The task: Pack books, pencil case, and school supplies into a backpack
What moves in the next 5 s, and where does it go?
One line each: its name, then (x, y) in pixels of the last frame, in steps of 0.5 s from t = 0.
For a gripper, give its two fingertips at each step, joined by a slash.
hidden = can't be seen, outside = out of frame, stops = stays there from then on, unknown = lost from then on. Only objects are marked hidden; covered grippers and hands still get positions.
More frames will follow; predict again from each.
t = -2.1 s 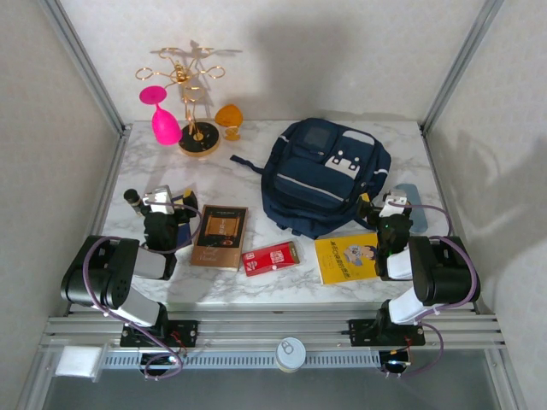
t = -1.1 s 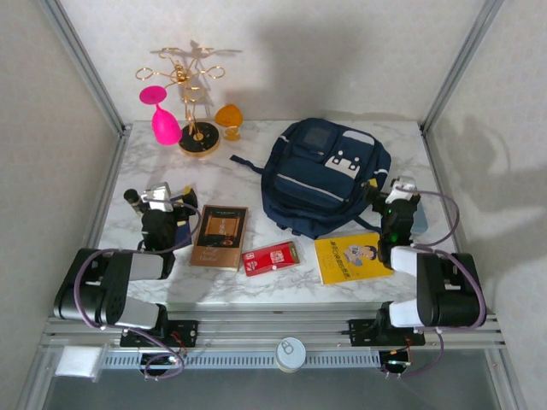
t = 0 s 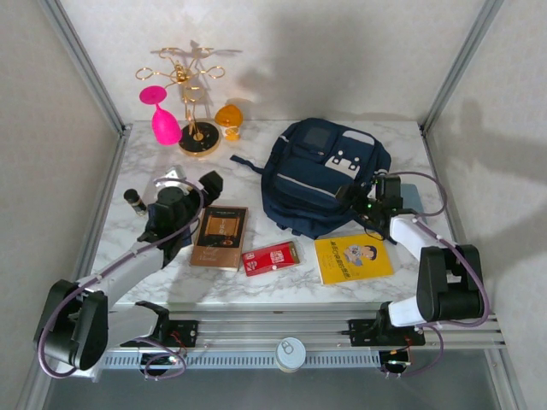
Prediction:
navy blue backpack: (323, 177) (310, 171) (297, 166) (297, 165) (297, 164) (299, 163) (304, 162) stops
left gripper: (190, 183)/(215, 173) (212, 187)/(235, 176) (233, 192)/(255, 178) (259, 196)/(275, 184) (285, 200)/(296, 191) (299, 201)/(307, 194) (294, 198)/(302, 191) (302, 218)/(309, 213) (326, 224)/(333, 224) (323, 207)/(330, 203) (319, 200)/(325, 198)
right gripper: (339, 191)/(357, 205) (312, 188)/(329, 202) (285, 184)/(301, 200) (302, 184)/(313, 195) (318, 184)/(325, 191) (328, 183)/(332, 187) stops

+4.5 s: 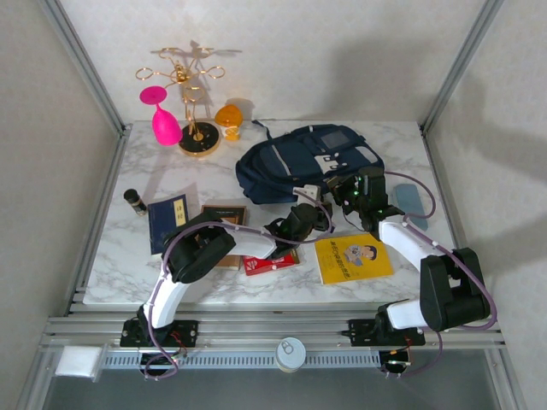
navy blue backpack: (307, 163) (307, 163) (308, 163) (308, 163) (308, 163) (308, 163) (309, 163) (315, 161) (317, 159) (319, 163) (319, 163)
left gripper: (323, 207)/(330, 203) (319, 200)/(325, 198) (311, 206)/(316, 204) (318, 203)/(325, 202) (321, 200)/(328, 198) (322, 197)/(328, 195) (318, 198)/(322, 196) (308, 196)/(312, 194) (303, 196)/(307, 194) (308, 203)/(311, 202) (308, 203)/(311, 202)
right gripper: (327, 180)/(330, 184) (327, 180)/(330, 184) (328, 177)/(331, 181) (329, 175)/(332, 179) (329, 175)/(332, 178) (329, 174)/(332, 178) (330, 174)/(333, 178) (341, 169)/(345, 173) (346, 162)/(350, 166) (330, 184)/(346, 209) (315, 188)/(322, 203)

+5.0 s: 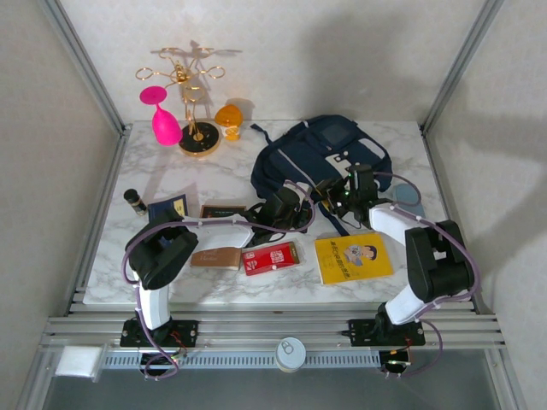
navy blue backpack: (319, 163) (322, 167) (317, 167) (318, 167) (317, 167) (314, 169) stops
left gripper: (308, 203)/(311, 202) (298, 209)/(301, 207) (296, 209)/(299, 207) (299, 208)/(302, 207) (298, 209)/(301, 207) (293, 210)/(297, 208) (288, 211)/(291, 209) (294, 211)/(297, 209) (283, 206)/(287, 204) (273, 201)/(277, 199) (262, 182)/(265, 179)
right gripper: (315, 188)/(322, 203) (332, 189)/(336, 195) (339, 177)/(344, 182) (316, 187)/(328, 212) (313, 196)/(320, 207) (324, 190)/(335, 203) (338, 180)/(355, 201) (305, 198)/(321, 225) (320, 201)/(330, 216) (334, 204)/(338, 208) (335, 203)/(338, 207)

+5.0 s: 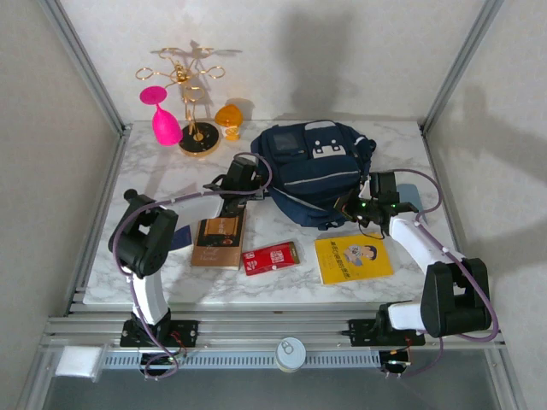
brown and black paperback book: (220, 237) (220, 237) (220, 237) (220, 237) (219, 237) (219, 237) (218, 237) (218, 235) (219, 234) (229, 227) (244, 208)
red pencil box: (270, 258) (270, 258) (270, 258) (270, 258) (270, 258) (270, 258) (270, 258) (270, 258) (271, 258) (283, 259) (283, 259)
left gripper: (262, 182)/(265, 179) (255, 167)/(257, 164) (243, 193)/(248, 187) (223, 226)/(231, 220) (212, 239)/(221, 234) (209, 240)/(218, 235) (206, 241)/(215, 236) (205, 241)/(215, 237) (206, 241)/(215, 237) (210, 235)/(219, 224) (223, 217)/(231, 205)
right gripper: (335, 203)/(338, 207) (314, 200)/(317, 204) (303, 200)/(313, 208) (269, 216)/(283, 227) (244, 226)/(258, 236) (234, 224)/(247, 235) (224, 223)/(236, 234) (227, 222)/(232, 231) (228, 219)/(232, 226) (231, 210)/(235, 216) (250, 196)/(255, 202)

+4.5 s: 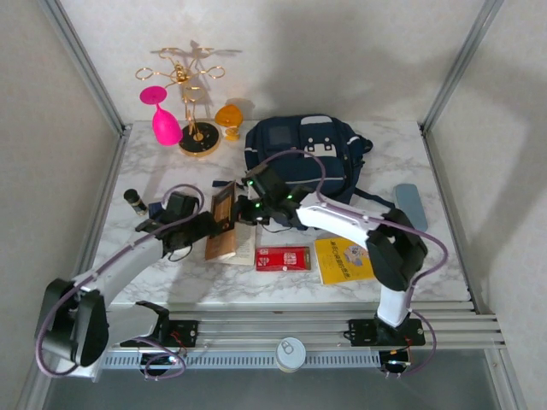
brown and black paperback book: (229, 227) (244, 208) (258, 189) (273, 170) (278, 169) (284, 168) (282, 168) (285, 171) (299, 157) (298, 162) (318, 163)
left gripper: (210, 235)/(219, 224) (223, 217)/(231, 205) (235, 198)/(244, 187) (248, 180)/(256, 168) (251, 179)/(259, 167) (254, 177)/(261, 165) (262, 177)/(270, 167) (269, 174)/(273, 169) (279, 161)/(285, 155) (279, 170)/(285, 161) (279, 176)/(285, 164)
right gripper: (231, 210)/(235, 216) (250, 196)/(255, 202) (269, 182)/(274, 188) (288, 168)/(294, 174) (296, 167)/(301, 173) (304, 167)/(309, 172) (303, 167)/(307, 173) (303, 167)/(308, 173) (309, 167)/(314, 173) (310, 167)/(314, 173) (328, 168)/(332, 173)

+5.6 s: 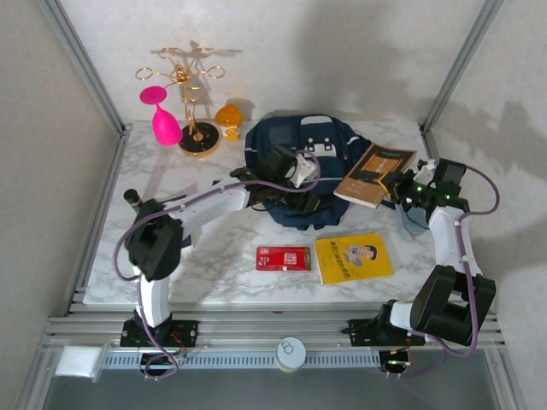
brown and black paperback book: (375, 175) (382, 182) (381, 183) (380, 185) (380, 186) (380, 186) (376, 190) (367, 199) stops
left gripper: (307, 211)/(319, 203) (315, 219)/(326, 212) (312, 213)/(322, 206) (316, 214)/(323, 208) (319, 207)/(324, 202) (318, 197)/(323, 192) (316, 194)/(321, 188) (312, 199)/(317, 194) (313, 200)/(319, 194) (315, 206)/(324, 198) (315, 213)/(325, 206)
right gripper: (378, 180)/(381, 184) (385, 186)/(388, 190) (383, 187)/(387, 192) (383, 189)/(386, 194) (383, 190)/(386, 195) (383, 190)/(386, 195) (379, 194)/(382, 198) (369, 203)/(373, 208) stops

